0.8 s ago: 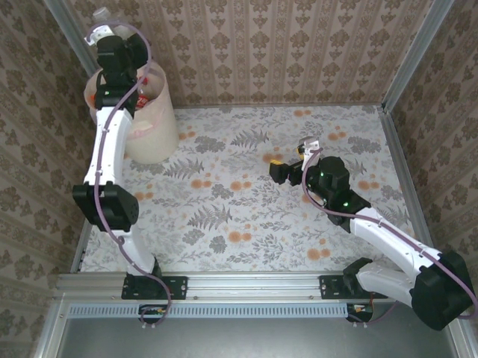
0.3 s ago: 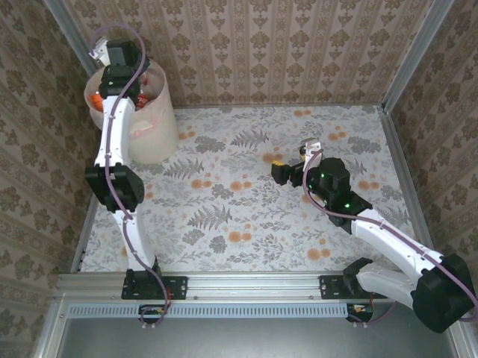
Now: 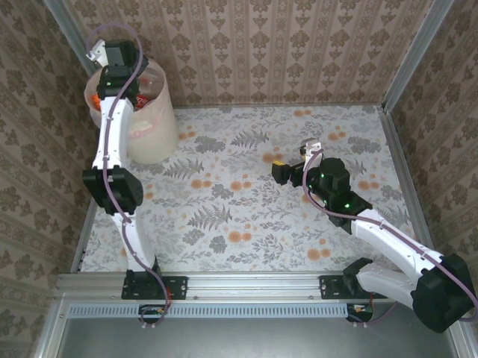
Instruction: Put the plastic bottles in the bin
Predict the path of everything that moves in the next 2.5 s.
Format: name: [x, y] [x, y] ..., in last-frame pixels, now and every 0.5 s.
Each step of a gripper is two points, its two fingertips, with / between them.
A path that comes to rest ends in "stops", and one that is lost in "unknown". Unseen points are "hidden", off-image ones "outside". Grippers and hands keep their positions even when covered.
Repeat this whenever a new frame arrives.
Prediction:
robot's left gripper: [113, 78]/[132, 56] [118, 73]/[137, 51] [141, 86]/[163, 71] [116, 141]/[144, 128] [117, 187]/[143, 175] [133, 175]/[159, 170]
robot's right gripper: [274, 161]/[299, 152] [277, 161]/[303, 153] [294, 157]/[322, 154] [323, 158]/[352, 162] [332, 166]/[358, 170] [322, 169]/[347, 170]

